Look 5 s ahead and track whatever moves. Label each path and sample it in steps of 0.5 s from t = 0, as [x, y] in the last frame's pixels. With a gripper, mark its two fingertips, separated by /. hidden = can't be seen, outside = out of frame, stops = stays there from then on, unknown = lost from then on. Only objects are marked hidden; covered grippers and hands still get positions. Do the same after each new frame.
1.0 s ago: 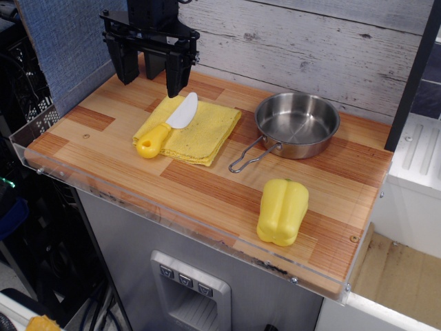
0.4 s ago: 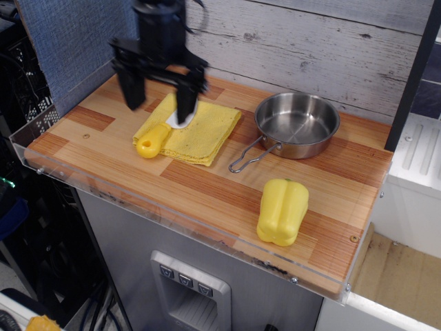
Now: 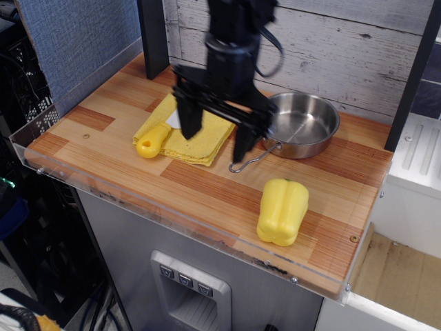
yellow toy bell pepper: [283, 211] [283, 211] [283, 211] [275, 210] [278, 212] [259, 192] [228, 156] [157, 99] [121, 64] [107, 75] [92, 94]
black robot gripper: [190, 137]/[238, 161] [228, 165]/[279, 192] [240, 184]/[291, 210] [241, 208]/[290, 235] [247, 224]/[291, 248] [227, 202]/[271, 226] [198, 163]/[243, 187] [130, 113]/[169, 126] [92, 79]/[127, 91] [79, 87]/[114, 100] [65, 105]/[98, 117]

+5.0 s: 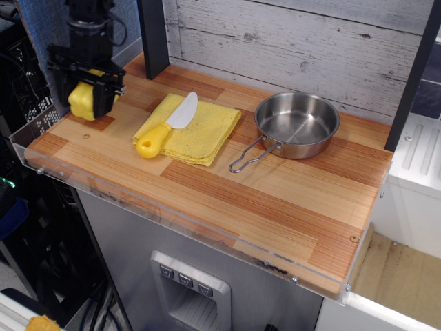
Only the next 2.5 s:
yellow toy bell pepper: [92, 94] [91, 99] [90, 103] stops
black robot gripper: [65, 105]/[98, 117] [60, 98]/[94, 110] [54, 90]/[90, 103] [54, 59]/[91, 72] [124, 74]/[166, 90] [149, 80]/[193, 97]

